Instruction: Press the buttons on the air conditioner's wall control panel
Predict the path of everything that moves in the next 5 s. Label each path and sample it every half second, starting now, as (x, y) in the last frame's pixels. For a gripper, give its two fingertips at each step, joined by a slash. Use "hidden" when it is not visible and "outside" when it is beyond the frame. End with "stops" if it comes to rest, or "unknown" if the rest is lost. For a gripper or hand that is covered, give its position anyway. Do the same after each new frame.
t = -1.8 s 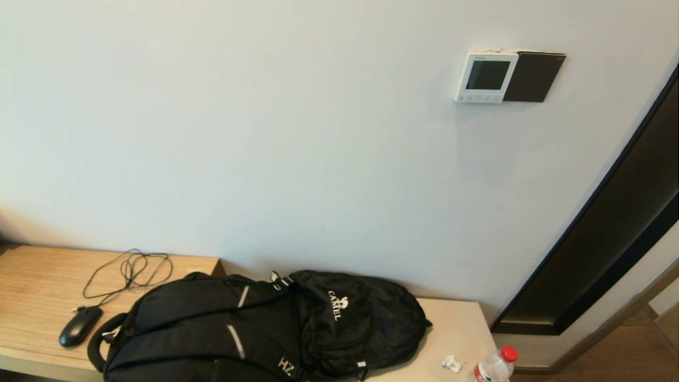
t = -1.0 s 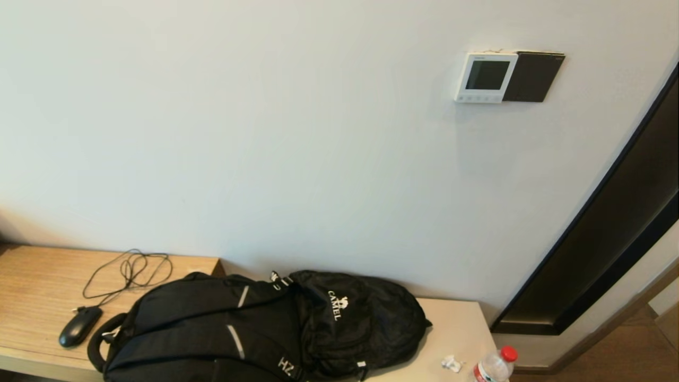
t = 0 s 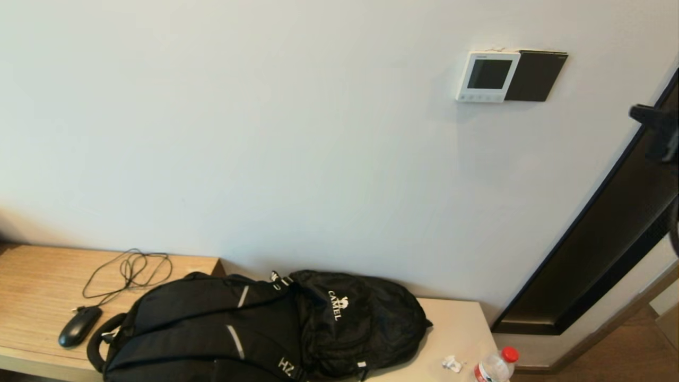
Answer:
robot's right gripper: (617, 108)/(619, 108) (518, 90)/(520, 90) (508, 99)/(510, 99) (501, 98)/(502, 98) (491, 96)/(493, 96) (491, 96)/(493, 96) (492, 99)/(494, 99) (490, 99)/(492, 99) (490, 98)/(491, 98) (482, 97)/(484, 97) (474, 96)/(475, 96)

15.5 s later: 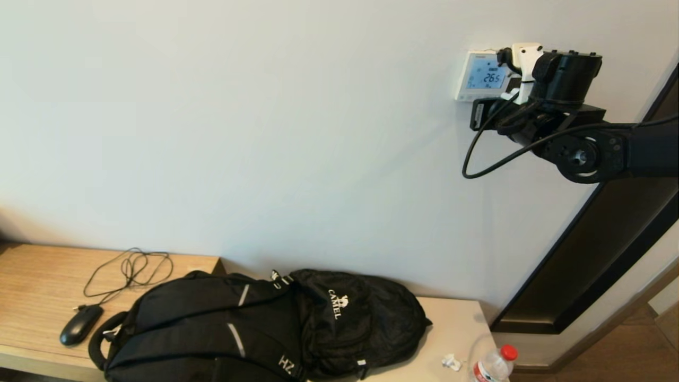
robot's right gripper: (478, 100)/(480, 100) (483, 99)/(485, 99) (481, 99)/(482, 98) (480, 99)/(481, 99) (478, 98)/(480, 98) (482, 98)/(484, 97) (494, 99)/(496, 99) (521, 111)/(523, 111) (654, 143)/(657, 143) outside (662, 358)/(665, 357)

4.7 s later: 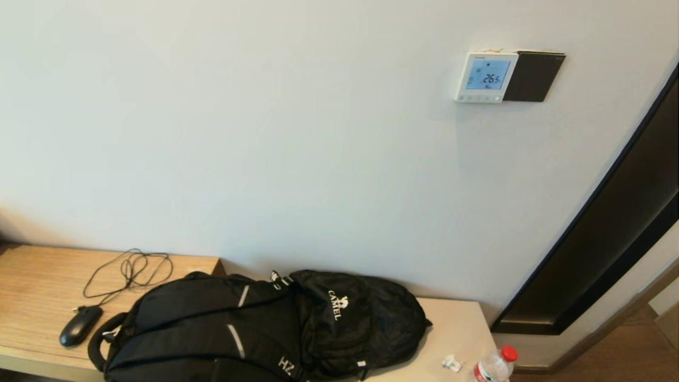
robot's right gripper: outside (655, 381)/(658, 380) outside outside outside outside outside outside outside outside outside

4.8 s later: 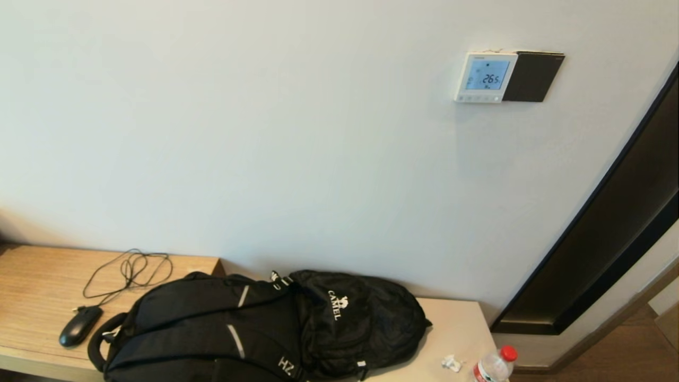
robot's right gripper: outside outside (627, 118)/(629, 118) (551, 92)/(553, 91) (519, 95)/(521, 94) (501, 96)/(503, 96) (496, 96)/(498, 96) (494, 94)/(495, 94) (493, 100)/(495, 99) (499, 95)/(501, 95) (502, 94)/(503, 94)

